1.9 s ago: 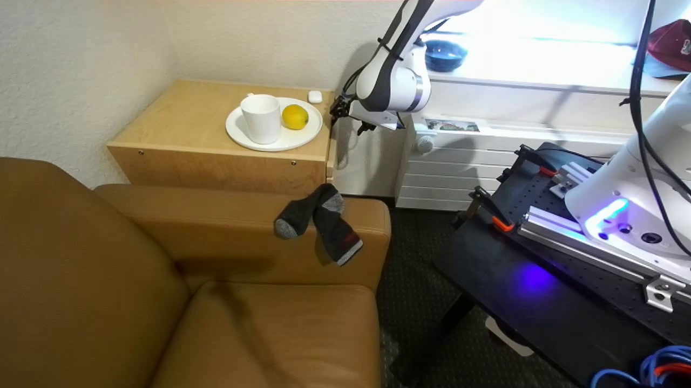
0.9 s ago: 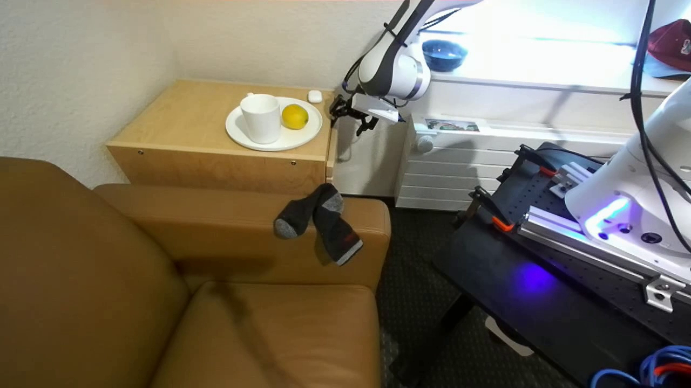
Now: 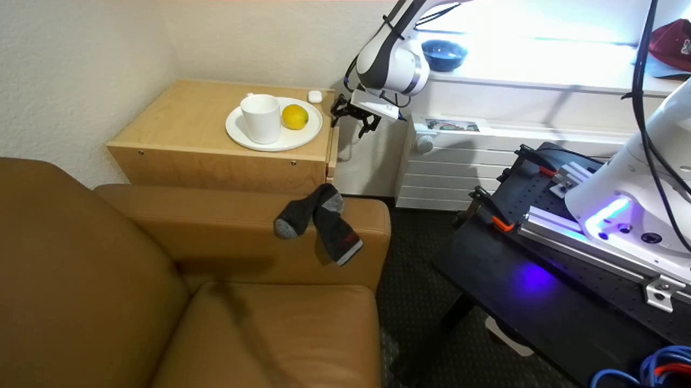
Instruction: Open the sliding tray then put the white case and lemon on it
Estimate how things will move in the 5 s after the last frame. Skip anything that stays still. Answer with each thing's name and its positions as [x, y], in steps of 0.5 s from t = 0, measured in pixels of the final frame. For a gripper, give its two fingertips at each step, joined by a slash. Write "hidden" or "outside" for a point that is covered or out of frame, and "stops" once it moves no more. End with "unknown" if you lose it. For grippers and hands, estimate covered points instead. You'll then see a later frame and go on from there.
wooden sliding tray: [276, 134] [308, 136] [356, 138] [385, 140] [392, 140] stops
gripper: [359, 136]/[335, 127] [388, 136]/[363, 128] [434, 137]/[408, 132] [467, 140]/[439, 135] [460, 131]/[433, 126] [419, 71]/[392, 64] [415, 67]/[388, 60] [375, 70]/[348, 69] [364, 77]/[337, 80] [351, 78]/[324, 77] [345, 72]/[317, 70]

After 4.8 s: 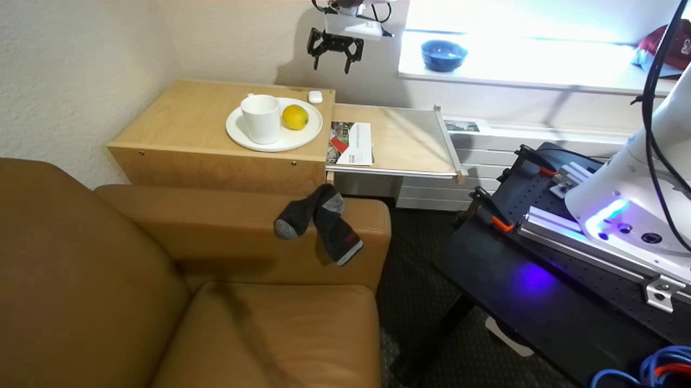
small white case: [315, 97] [315, 97] [315, 97] [315, 97] [315, 97] [317, 96] [318, 96] [320, 96] [321, 91] [340, 101] [380, 128]
gripper: [345, 71]/[317, 69] [344, 78]/[316, 75] [338, 85]/[311, 83] [334, 90]/[307, 88] [333, 96]/[306, 95] [331, 97]/[305, 95] [328, 101]/[310, 100] [327, 102]/[313, 102] [328, 99]/[314, 98] [345, 100]/[331, 101] [388, 131]/[372, 133]

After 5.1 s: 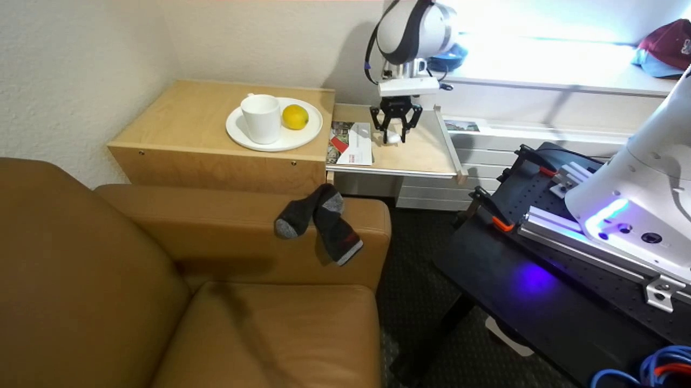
small white case: [393, 137] [422, 139] stops
gripper: [401, 141]/[386, 142] [431, 147]/[416, 144] [431, 147]/[415, 142] [438, 145]/[411, 136] [411, 98]/[383, 86] [395, 81]/[366, 67] [373, 70]/[342, 59] [348, 69]/[318, 72] [339, 68]/[309, 71] [326, 81]/[299, 87] [326, 86]/[300, 93]

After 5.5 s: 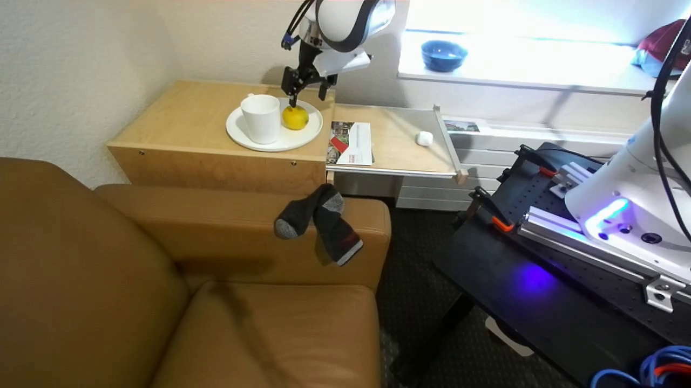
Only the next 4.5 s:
yellow lemon: [295, 116] [294, 117] [294, 117] [294, 117] [299, 114] [321, 103] [352, 118] [407, 144] stops
gripper: [320, 98]/[294, 105] [312, 106]/[286, 111] [310, 110]/[284, 115] [305, 115]/[284, 117] [307, 114]/[287, 114] [329, 98]/[309, 96] [362, 118]/[342, 117] [418, 142]/[398, 142] [426, 147]/[405, 145] [422, 142]/[395, 137]

